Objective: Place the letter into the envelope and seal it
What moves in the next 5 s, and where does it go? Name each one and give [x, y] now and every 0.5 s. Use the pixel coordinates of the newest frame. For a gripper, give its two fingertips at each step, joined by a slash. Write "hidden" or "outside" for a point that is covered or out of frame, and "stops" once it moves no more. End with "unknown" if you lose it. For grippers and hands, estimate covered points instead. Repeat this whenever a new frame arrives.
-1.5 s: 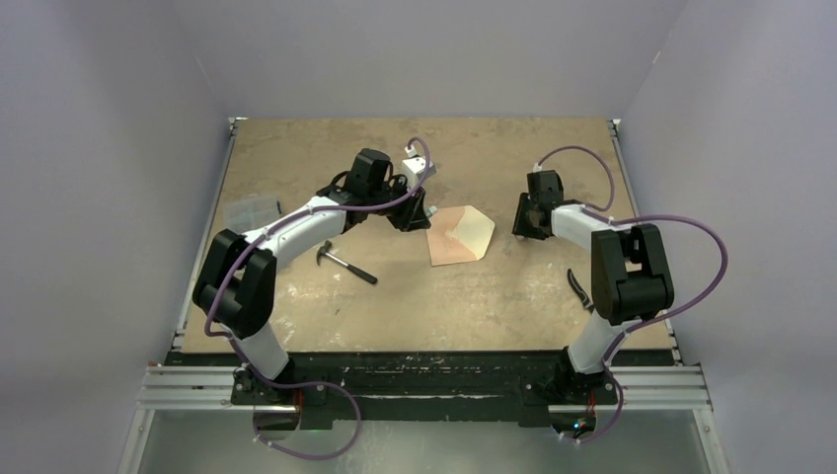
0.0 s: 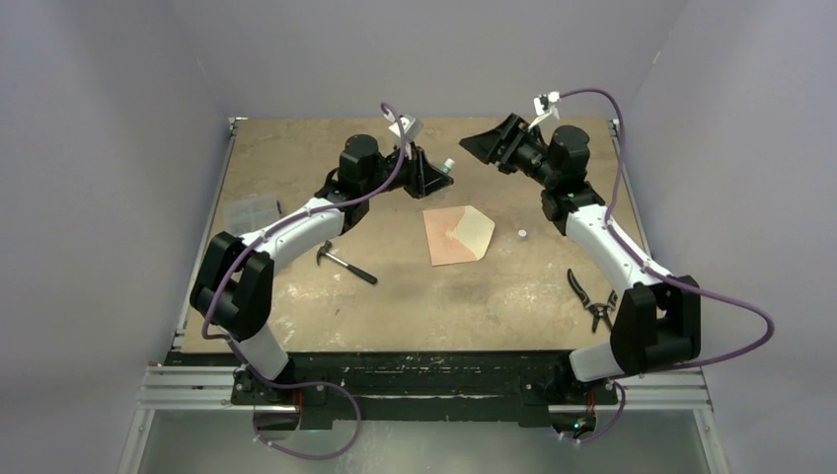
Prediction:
green and white glue stick: [446, 170] [444, 174] [442, 178] [439, 182] [437, 183] [437, 167] [438, 132] [438, 118] [437, 113] [436, 109] [437, 103]
robot's left gripper: [448, 176]/[451, 178] [451, 172]/[455, 175] [447, 165]/[456, 172] [441, 179]/[447, 184] [446, 180]/[449, 182] [444, 164]/[447, 166] [445, 126]/[447, 127] [446, 116]/[448, 116] [447, 107]/[448, 107] [444, 104]/[444, 106] [445, 95]/[446, 96]
robot's right gripper: [463, 141]/[477, 147] [444, 154]/[450, 157] [437, 147]/[440, 148] [436, 160]/[439, 160] [433, 164]/[439, 163] [444, 162]/[461, 159] [445, 150]/[454, 149] [441, 139]/[443, 139] [442, 132]/[441, 133] [448, 124]/[444, 127] [447, 140]/[432, 149]

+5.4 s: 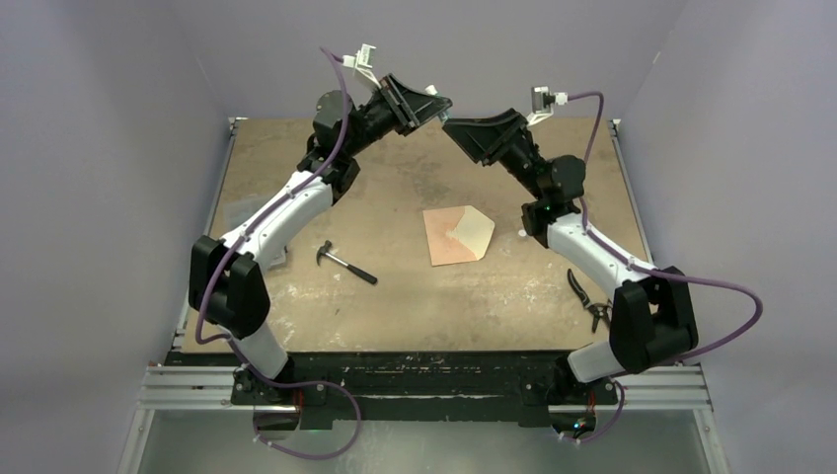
green and white glue stick: [438, 103] [438, 106] [441, 108] [445, 114] [433, 90] [431, 93] [431, 101] [430, 110] [427, 102] [426, 96] [423, 92]
robot's left gripper: [446, 102]/[449, 100] [447, 106]/[449, 104] [448, 106]/[450, 104] [451, 106]/[452, 109] [433, 71]/[436, 70] [440, 91]/[442, 88] [442, 94]/[443, 93] [439, 105]/[440, 109] [431, 92]/[431, 97] [434, 88]/[434, 90] [432, 86]/[431, 89]
robot's right gripper: [446, 123]/[448, 119] [443, 119]/[452, 121] [448, 122]/[448, 123] [461, 120]/[455, 124] [445, 115]/[449, 110] [439, 110]/[444, 108] [446, 112]/[445, 113] [470, 109]/[447, 123] [460, 112]/[465, 102] [442, 112]/[448, 98] [445, 105]/[444, 103]

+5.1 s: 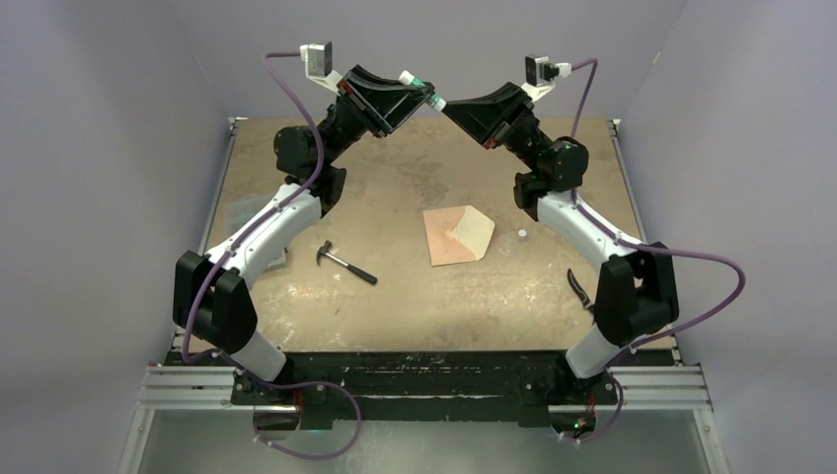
green and white glue stick: [422, 90] [424, 89] [426, 88] [426, 86] [425, 96] [429, 103] [433, 98] [435, 96] [433, 101] [426, 110] [423, 106]
robot's left gripper: [432, 85]/[431, 88] [436, 82]/[437, 84] [436, 82]/[437, 84] [434, 78]/[434, 80] [431, 88]/[431, 90] [436, 93]/[436, 97] [444, 91]/[445, 91] [444, 92]/[445, 92] [442, 92]/[443, 92] [435, 106]/[436, 109] [429, 97]/[430, 103]
robot's right gripper: [442, 104]/[442, 104] [452, 112]/[440, 112] [447, 110]/[442, 107] [443, 94]/[441, 94] [441, 104]/[437, 107] [461, 111]/[435, 124] [438, 114]/[442, 104] [438, 115]/[440, 109] [443, 114]/[443, 113] [441, 121]/[439, 122] [458, 123]/[436, 141]

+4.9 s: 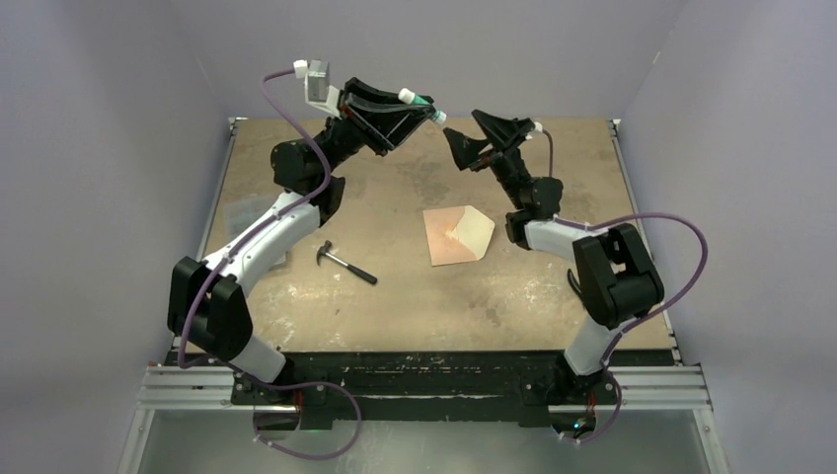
robot's left gripper: [430, 98]/[431, 104] [430, 97]/[431, 103] [440, 101]/[441, 104] [441, 102]/[442, 105] [440, 96]/[441, 99] [444, 97]/[445, 99] [444, 96]/[445, 99] [444, 93]/[445, 95] [441, 89]/[442, 92] [447, 101]/[448, 106] [445, 108]/[445, 116]
robot's right gripper: [471, 112]/[445, 128] [447, 142]/[442, 137] [453, 106]/[476, 80] [442, 127]/[463, 92] [443, 121]/[453, 102] [446, 113]/[453, 99] [444, 114]/[458, 92] [446, 111]/[454, 98] [444, 108]/[448, 101] [460, 113]/[456, 113] [457, 108]/[445, 116]

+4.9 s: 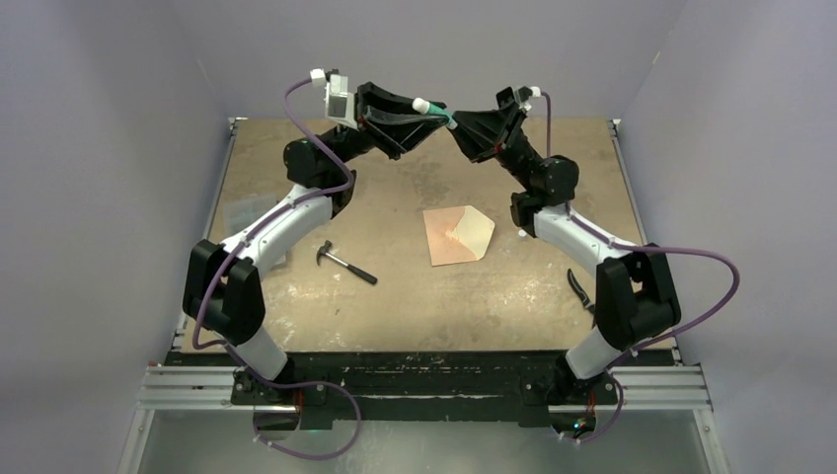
green and white glue stick: [435, 113] [435, 111] [428, 102] [425, 103] [421, 116] [421, 131] stops
robot's left gripper: [444, 107]/[445, 115] [444, 103]/[445, 111] [437, 95]/[439, 103] [429, 86]/[439, 108] [414, 72]/[428, 104] [412, 108]/[416, 132] [404, 115]/[407, 132] [406, 117]/[407, 132] [406, 117]/[407, 126] [408, 121]/[409, 131] [411, 123]/[412, 128]
robot's right gripper: [454, 111]/[447, 115] [459, 105]/[432, 123] [435, 100]/[425, 108] [433, 101]/[428, 106] [427, 117]/[422, 122] [425, 127]/[422, 132] [424, 129]/[422, 135] [424, 126]/[421, 132] [422, 125]/[420, 131] [421, 124]/[419, 129] [422, 116]/[416, 131]

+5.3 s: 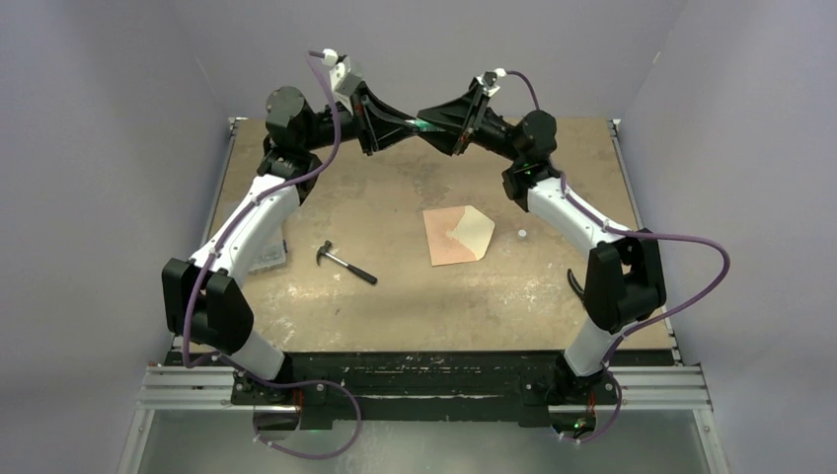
green and white glue stick: [424, 126] [424, 126] [453, 133] [457, 196] [451, 226] [447, 231] stops
robot's left gripper: [417, 122]/[419, 126] [415, 113]/[422, 131] [381, 105]/[406, 126] [421, 184]/[424, 184] [436, 209]/[437, 209] stops
robot's right gripper: [418, 114]/[413, 127] [415, 121]/[414, 125] [446, 131]/[449, 133] [452, 192]/[458, 192] [446, 226]/[451, 225] [446, 231]/[452, 230] [443, 223]/[448, 222] [440, 228]/[446, 227] [443, 230]/[448, 228] [443, 222]/[449, 221] [440, 232]/[446, 231]

